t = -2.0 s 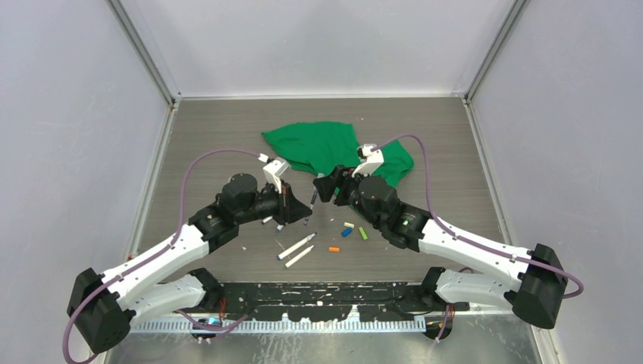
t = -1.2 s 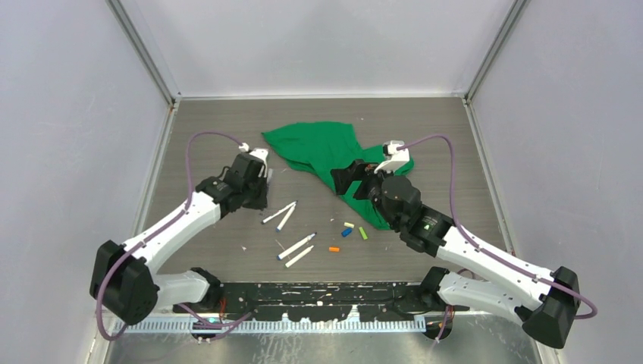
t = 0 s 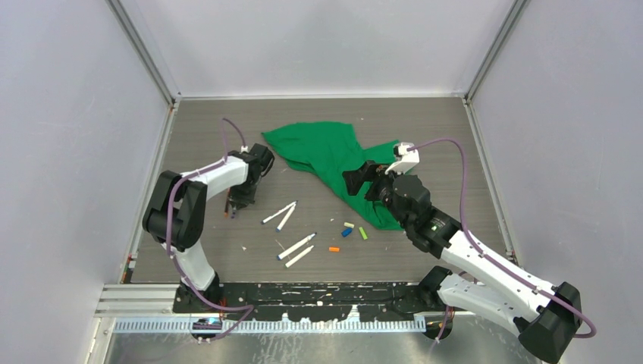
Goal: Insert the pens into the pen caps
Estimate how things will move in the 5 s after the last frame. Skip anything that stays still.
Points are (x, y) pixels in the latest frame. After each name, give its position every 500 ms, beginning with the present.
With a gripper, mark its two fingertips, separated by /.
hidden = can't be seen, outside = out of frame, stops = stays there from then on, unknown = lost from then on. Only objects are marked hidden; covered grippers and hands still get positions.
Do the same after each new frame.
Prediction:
blue pen cap: (347, 231) (347, 231) (347, 231) (347, 231) (347, 231) (347, 231) (347, 231) (347, 231) (333, 218) (318, 204) (305, 192)
robot's left gripper: (234, 206)/(236, 207) (231, 206)/(238, 208) (230, 189)/(252, 191) (251, 181)/(277, 188) (242, 184)/(269, 191) (246, 186)/(272, 194) (249, 185)/(274, 193) (253, 187)/(278, 194) stops
robot's right gripper: (345, 172)/(371, 172) (345, 172)/(371, 173) (348, 179)/(373, 179) (349, 205)/(365, 204) (360, 232)/(374, 232) (359, 238)/(370, 237) (361, 235)/(368, 234) (358, 236)/(368, 234) (347, 228)/(355, 224) (343, 226)/(351, 221) (343, 230)/(350, 226)

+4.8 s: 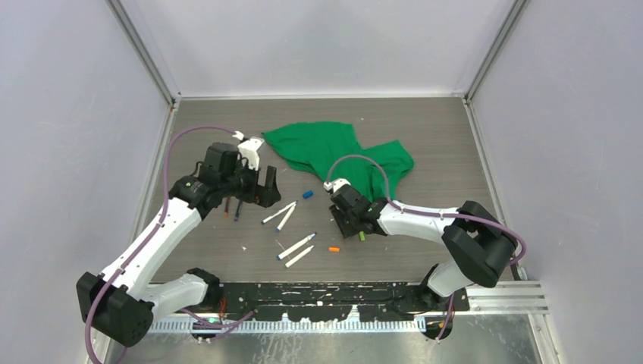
blue pen cap: (307, 194) (302, 187) (299, 181) stops
pale yellow pen cap: hidden hidden hidden hidden (328, 202) (325, 190) (327, 200) (326, 221) (323, 231) hidden (343, 217)
robot's left gripper: (256, 188)/(281, 197) (259, 190)/(282, 199) (259, 190)/(283, 200) (260, 191)/(284, 201) (268, 196)/(291, 207) (281, 215)/(302, 226) (281, 237)/(300, 244) (277, 223)/(293, 237) (286, 246)/(299, 260) (282, 243)/(296, 255) (285, 264)/(297, 272)
robot's right gripper: (342, 230)/(350, 226) (344, 229)/(348, 227) (342, 229)/(349, 226) (342, 227)/(345, 225) (325, 202)/(328, 202) (323, 190)/(326, 192) (324, 200)/(327, 201) (327, 223)/(329, 220) (323, 243)/(324, 238) (331, 233)/(332, 228) (343, 219)/(347, 218)

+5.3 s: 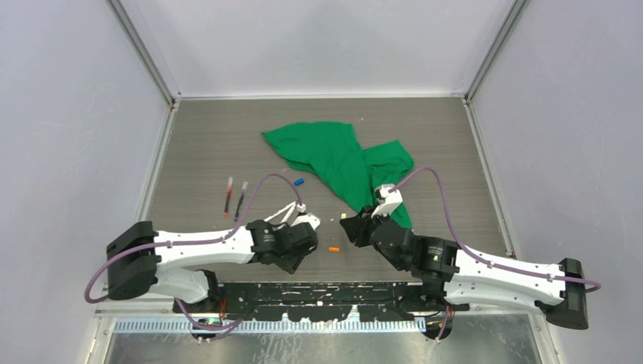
pale yellow pen cap: (344, 217) (343, 214) (344, 212) (344, 210) (342, 207) (340, 204) (340, 203) (340, 203) (339, 204) stops
robot's left gripper: (285, 257)/(294, 264) (290, 259)/(297, 265) (292, 261)/(295, 264) (302, 256)/(305, 257) (324, 239)/(326, 242) stops
robot's right gripper: (342, 220)/(346, 219) (341, 216)/(345, 216) (343, 214)/(347, 214) (342, 213)/(346, 213) (338, 206)/(341, 207) stops

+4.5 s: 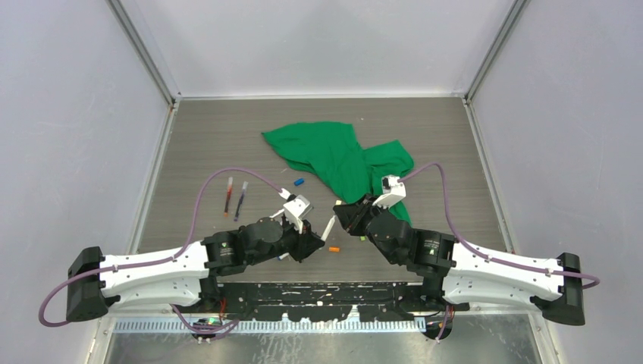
pale yellow pen cap: (339, 204) (335, 206) (331, 208) (329, 210) (326, 214) (325, 216) (325, 219) (318, 227) (325, 237) (329, 248) (326, 258)
white marker pen: (327, 230) (325, 231) (324, 231) (324, 234) (324, 238) (323, 241) (322, 243) (325, 253) (341, 284) (353, 305) (353, 305)
robot's left gripper: (321, 239)/(324, 241) (321, 238)/(323, 240) (319, 238)/(322, 240) (321, 238)/(323, 240) (324, 243)/(325, 245) (321, 245)/(323, 247) (320, 247)/(321, 249) (321, 244)/(322, 246) (315, 221)/(318, 224) (297, 225)/(317, 236) (282, 212)/(301, 225)
robot's right gripper: (336, 206)/(340, 207) (334, 208)/(338, 208) (329, 211)/(332, 211) (329, 213)/(332, 213) (324, 218)/(326, 218) (322, 221)/(325, 220) (322, 224)/(325, 223) (316, 236)/(318, 235) (326, 250)/(329, 249) (329, 247)/(332, 246) (328, 261)/(331, 258)

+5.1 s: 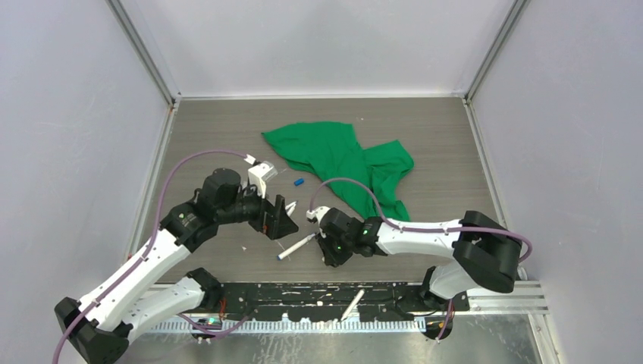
white marker pen: (353, 305) (353, 305) (353, 305) (353, 305) (353, 306) (353, 308) (336, 272) (318, 233) (311, 226) stops
robot's left gripper: (279, 213)/(298, 227) (274, 211)/(293, 227) (269, 211)/(290, 226) (266, 208)/(288, 224) (265, 208)/(288, 224) (265, 208)/(287, 223) (269, 216)/(291, 227) (284, 246)/(305, 255) (295, 236)/(310, 241) (305, 231)/(312, 233) (310, 230)/(312, 230)
robot's right gripper: (327, 262)/(330, 259) (322, 262)/(331, 254) (332, 269)/(347, 265) (350, 290)/(366, 295) (354, 290)/(365, 295) (357, 293)/(363, 295) (345, 278)/(350, 280) (323, 213)/(327, 215) (315, 208)/(319, 209) stops

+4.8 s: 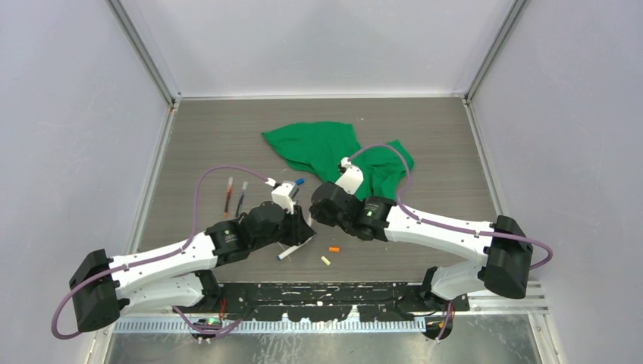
white marker pen: (308, 222) (309, 228) (311, 239) (313, 244) (314, 247) (316, 248) (320, 244) (340, 231) (356, 226) stops
robot's left gripper: (308, 229)/(313, 231) (309, 233)/(311, 234) (306, 251)/(307, 252) (305, 257)/(306, 259) (306, 258)/(307, 260) (306, 260)/(307, 262) (300, 243)/(311, 267) (314, 251)/(316, 277) (326, 255)/(324, 271) (327, 253)/(326, 269) (326, 257)/(326, 265)
robot's right gripper: (312, 208)/(317, 210) (308, 203)/(330, 204) (319, 219)/(331, 216) (324, 241)/(329, 240) (319, 246)/(322, 246) (318, 245)/(319, 245) (327, 239)/(329, 239) (364, 216)/(367, 216) (362, 223)/(365, 224) stops

